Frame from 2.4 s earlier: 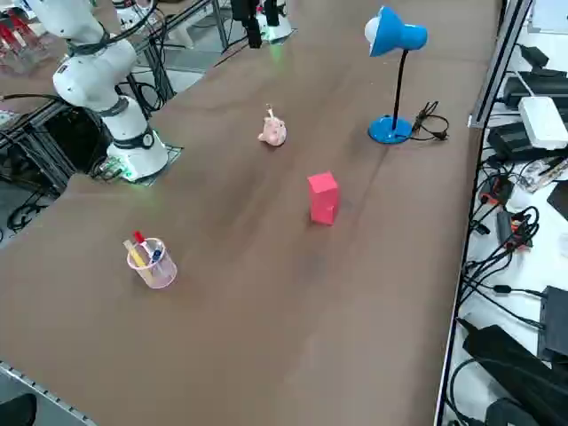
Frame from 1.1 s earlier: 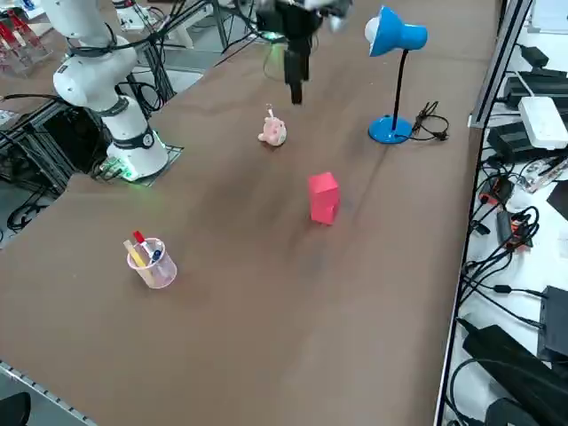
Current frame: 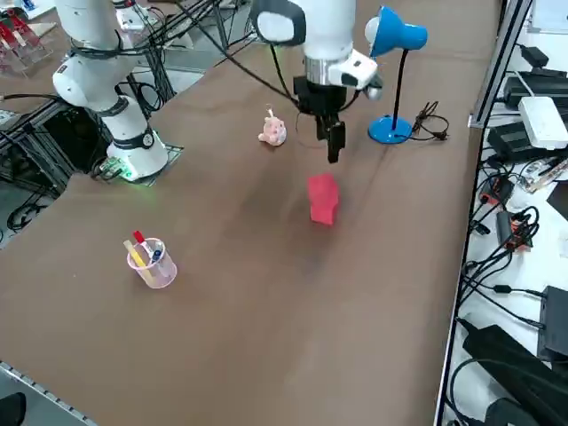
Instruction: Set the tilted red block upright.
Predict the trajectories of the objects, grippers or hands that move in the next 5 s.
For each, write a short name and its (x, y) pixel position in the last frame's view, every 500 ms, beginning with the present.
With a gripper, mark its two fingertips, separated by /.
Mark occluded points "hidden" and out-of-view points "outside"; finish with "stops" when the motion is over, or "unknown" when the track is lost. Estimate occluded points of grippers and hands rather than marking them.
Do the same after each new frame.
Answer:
gripper: (333, 161)/(322, 138) (336, 182)/(321, 159) (335, 187)/(321, 164) (333, 193)/(320, 171) (331, 193)/(319, 171) (331, 195)/(319, 173) (330, 197)/(318, 174) (328, 201)/(317, 179) (328, 196)/(323, 178) (320, 188)/(325, 171) (317, 189)/(327, 172)

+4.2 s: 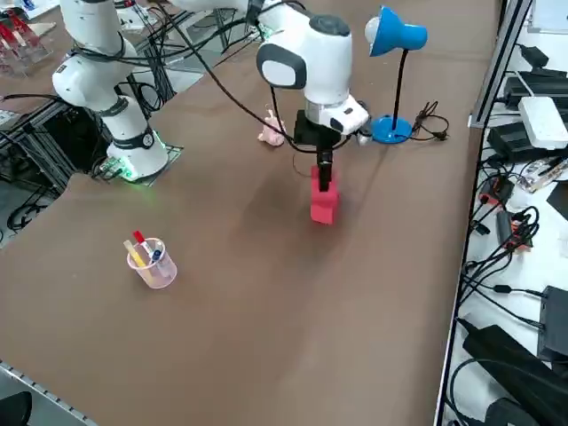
gripper: (323, 190)/(323, 172) (318, 188)/(326, 171) (317, 190)/(328, 174) (319, 195)/(328, 178) (320, 196)/(328, 178) (320, 196)/(329, 179) (320, 197)/(329, 180) (321, 198)/(329, 181) (320, 199)/(329, 182) (320, 199)/(329, 181) (321, 199)/(332, 175)

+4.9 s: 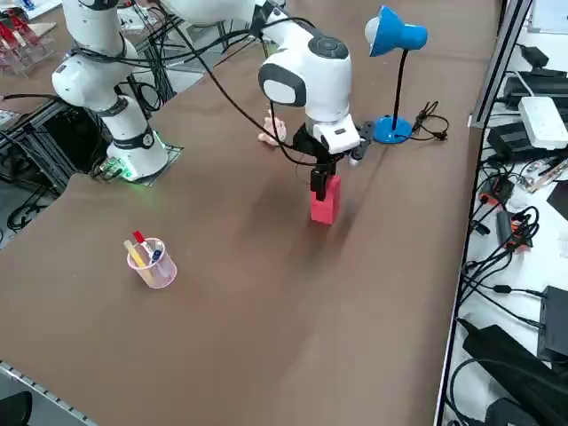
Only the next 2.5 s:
gripper: (320, 199)/(331, 175) (324, 197)/(335, 173) (328, 190)/(339, 165) (331, 162)/(341, 137) (317, 123)/(328, 99) (292, 92)/(306, 69)

